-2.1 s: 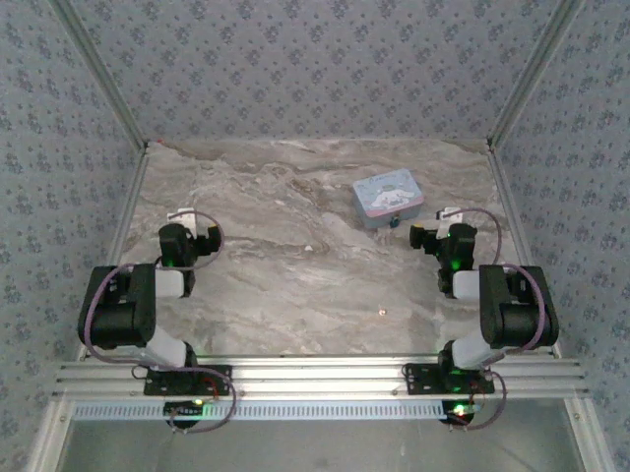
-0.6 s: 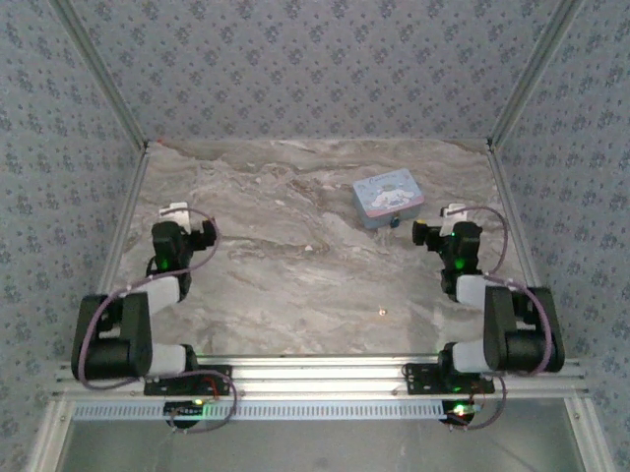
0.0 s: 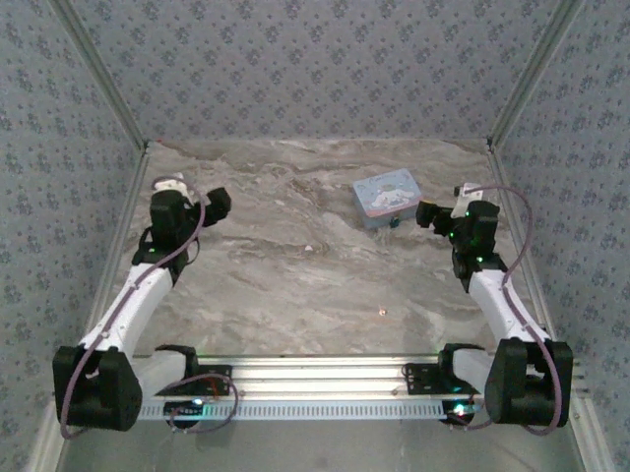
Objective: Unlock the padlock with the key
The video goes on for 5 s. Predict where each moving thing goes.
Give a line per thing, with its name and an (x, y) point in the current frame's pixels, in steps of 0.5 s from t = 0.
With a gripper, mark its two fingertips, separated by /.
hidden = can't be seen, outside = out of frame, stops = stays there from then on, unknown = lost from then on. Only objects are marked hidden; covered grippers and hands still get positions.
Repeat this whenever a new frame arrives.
light blue tin box: (388, 199) (388, 199) (388, 199) (385, 199) (371, 204) (351, 212) (339, 216) stops
small teal padlock: (395, 221) (395, 221) (395, 221) (392, 222) (374, 227) (348, 235) (331, 240) stops
robot's left gripper: (190, 203)/(220, 192) (262, 214)/(290, 206) (318, 219)/(342, 209) (344, 212)/(365, 203) (335, 207)/(356, 197) (306, 214)/(329, 203) (280, 209)/(307, 201) (287, 214)/(316, 210) stops
robot's right gripper: (425, 202)/(460, 207) (420, 194)/(450, 201) (415, 187)/(441, 196) (404, 186)/(422, 194) (381, 203)/(397, 209) (353, 225)/(369, 228) (368, 241)/(389, 243) (374, 299)/(392, 298) (375, 314)/(388, 312) (376, 317)/(385, 315) (378, 316)/(384, 315)

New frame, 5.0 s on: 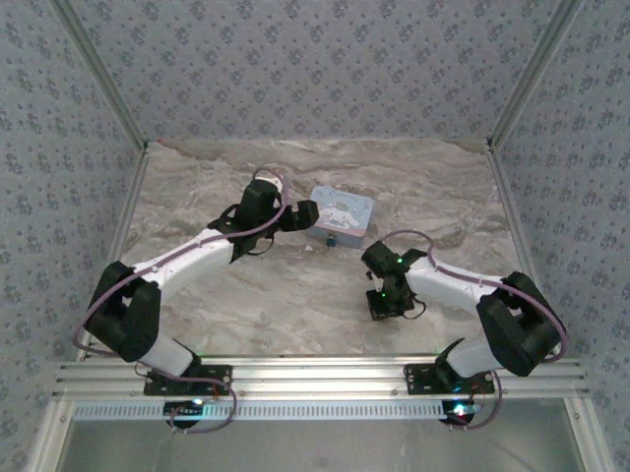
robot's left gripper: (284, 213)/(314, 209) (284, 213)/(313, 209) (282, 227)/(306, 212) (314, 232)/(322, 205) (336, 234)/(336, 208) (334, 226)/(333, 213) (333, 222)/(333, 220) (334, 223)/(334, 221) (334, 222)/(334, 222) (333, 214)/(333, 214) (336, 201)/(336, 201)
robot's right gripper: (378, 316)/(384, 315) (381, 315)/(381, 315) (378, 291)/(378, 291) (350, 242)/(350, 242) (328, 230)/(328, 230) (328, 231)/(328, 231) (330, 233)/(330, 233) (332, 234)/(332, 234) (335, 234)/(335, 234) (351, 225)/(361, 223) (343, 216)/(350, 212)

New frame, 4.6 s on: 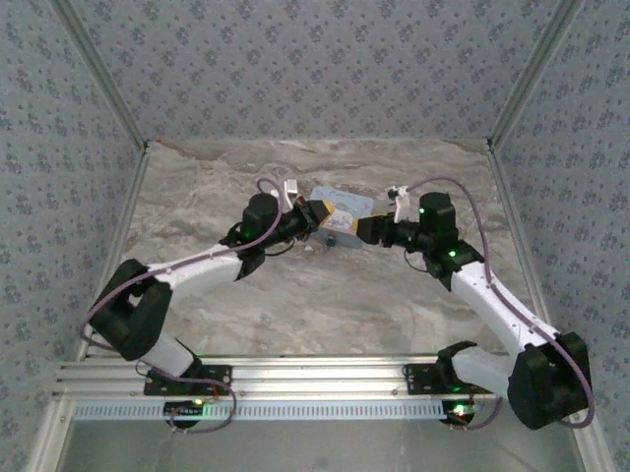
small metal key: hidden hidden (332, 215) (332, 215) (335, 217) (339, 221) (345, 212) (343, 212) (343, 215) stops
robot's left gripper: (333, 209)/(333, 209) (336, 201)/(336, 201) (338, 201)/(338, 201) (338, 201)/(338, 201) (338, 201)/(338, 201) (308, 200)/(318, 193) (281, 232)/(303, 229) (307, 244)/(329, 247) (316, 246)/(336, 249) (321, 241)/(338, 244) (324, 243)/(336, 245)
robot's right gripper: (352, 223)/(363, 221) (342, 217)/(348, 213) (332, 221)/(336, 219) (332, 217)/(334, 216) (332, 216)/(332, 216) (342, 223)/(342, 223) (348, 213)/(348, 213) (346, 216)/(346, 216) stops

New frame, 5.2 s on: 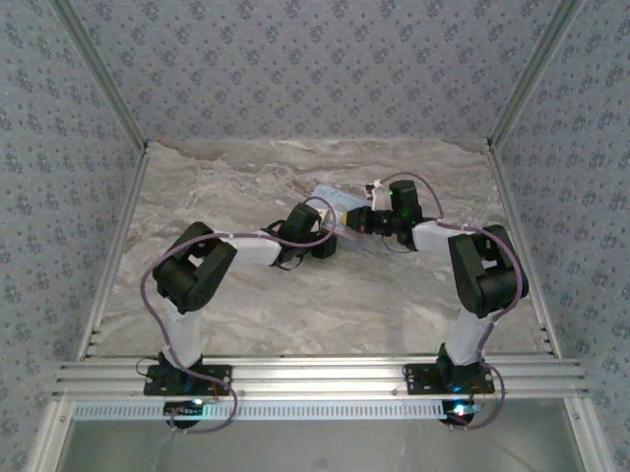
small metal key: (340, 217) (343, 216) (346, 214) (356, 256) (358, 265) (356, 261) (353, 257) (352, 256) (350, 250) (349, 247) (349, 245)
robot's left gripper: (323, 242)/(333, 244) (325, 241)/(331, 242) (327, 244)/(333, 244) (337, 245)/(342, 244) (343, 248)/(347, 246) (344, 249)/(348, 247) (344, 249)/(349, 247) (344, 249)/(349, 247) (343, 245)/(347, 243) stops
robot's right gripper: (343, 219)/(343, 219) (342, 220)/(342, 220) (349, 215)/(349, 215) (357, 255)/(357, 255) (359, 269)/(359, 269) (359, 263)/(359, 263) (354, 257)/(354, 257) (353, 256)/(353, 256) (352, 251)/(352, 251) stops

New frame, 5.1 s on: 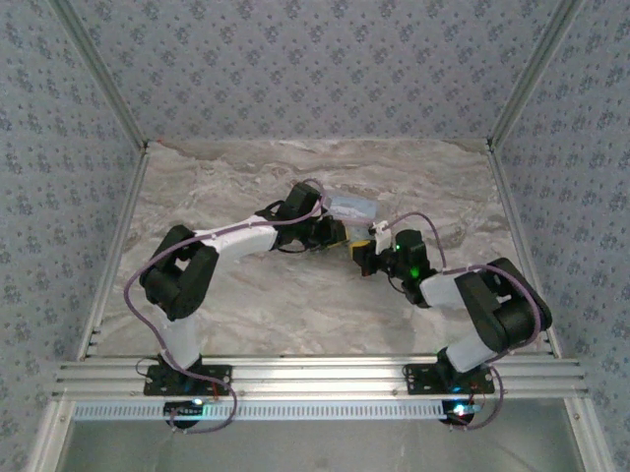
light blue tin box: (348, 218) (348, 216) (347, 213) (344, 214) (340, 215) (336, 217) stops
small metal key: (348, 245) (347, 241) (345, 237) (342, 240) (338, 245) (334, 250) (332, 248) stops
robot's left gripper: (342, 241)/(347, 239) (341, 238)/(345, 236) (341, 234)/(345, 232) (337, 243)/(344, 239) (320, 250)/(334, 242) (317, 253)/(325, 243) (324, 254)/(331, 244) (325, 250)/(330, 242) (326, 247)/(328, 243) stops
robot's right gripper: (350, 246)/(350, 246) (348, 241)/(348, 241) (346, 236)/(346, 236) (344, 245)/(344, 245) (340, 252)/(340, 252) (337, 253)/(337, 253) (333, 251)/(333, 251) (331, 252)/(331, 252) (330, 252)/(330, 252) (335, 242)/(342, 244) (339, 243)/(355, 230)

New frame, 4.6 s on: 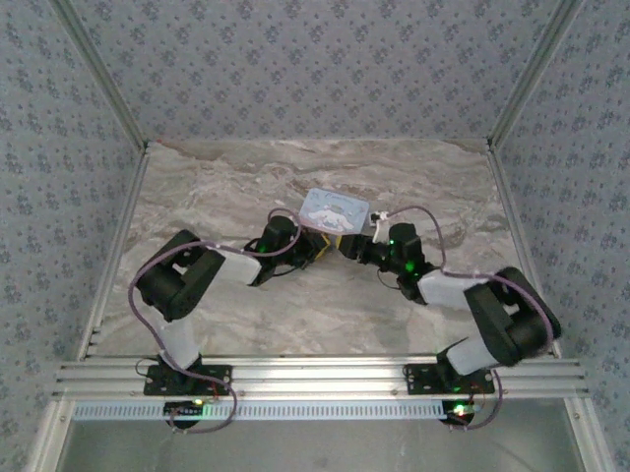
robot's left gripper: (327, 245)/(328, 243) (325, 243)/(326, 242) (326, 245)/(327, 244) (328, 245)/(329, 244) (329, 246)/(330, 244) (329, 245)/(329, 244) (330, 242)/(330, 241) (330, 245)/(330, 243) (323, 251)/(329, 240) (287, 233)/(301, 217) (295, 218)/(314, 207)
robot's right gripper: (338, 239)/(347, 240) (337, 249)/(352, 232) (334, 267)/(343, 247) (333, 262)/(338, 250) (331, 254)/(335, 247) (333, 249)/(333, 248) (334, 246)/(334, 246) (334, 249)/(334, 249) (334, 251)/(334, 251) (336, 254)/(336, 254) (339, 259)/(342, 260)

